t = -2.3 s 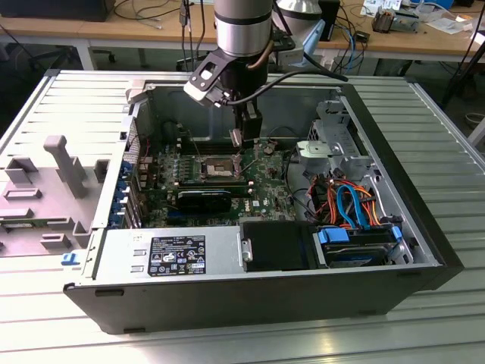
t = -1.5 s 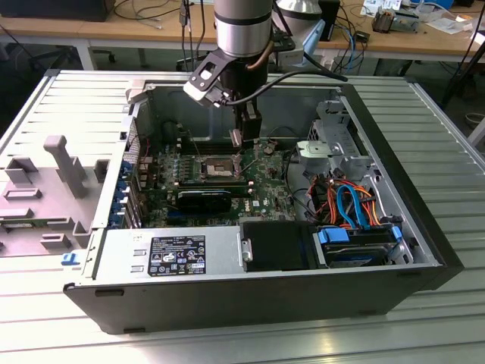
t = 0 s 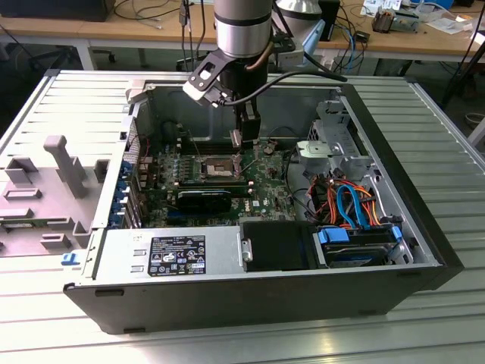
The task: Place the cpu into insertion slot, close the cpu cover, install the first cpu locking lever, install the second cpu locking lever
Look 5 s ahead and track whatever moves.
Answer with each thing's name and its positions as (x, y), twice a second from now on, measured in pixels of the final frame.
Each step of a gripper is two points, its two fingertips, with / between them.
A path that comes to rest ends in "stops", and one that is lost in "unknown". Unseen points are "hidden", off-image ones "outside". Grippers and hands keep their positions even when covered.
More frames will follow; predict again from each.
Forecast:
gripper: (247, 148)/(242, 132) (246, 148)/(242, 132) (246, 148)/(243, 132) (246, 149)/(243, 133) (246, 149)/(243, 133) (246, 149)/(243, 133) (246, 150)/(243, 134) (246, 150)/(243, 134) (245, 157)/(242, 141) (245, 161)/(242, 145) (245, 162)/(242, 146)

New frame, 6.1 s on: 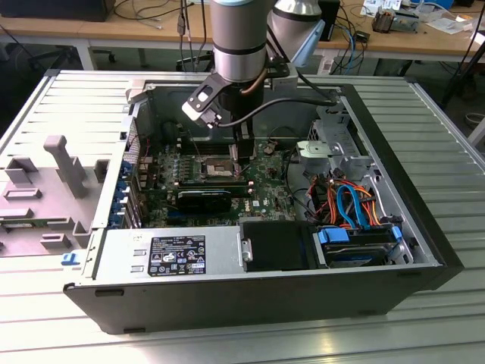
gripper: (244, 163)/(241, 147) (242, 164)/(240, 148) (241, 166)/(239, 150) (241, 166)/(239, 150) (239, 167)/(236, 151) (236, 167)/(234, 151) (235, 167)/(232, 151) stops

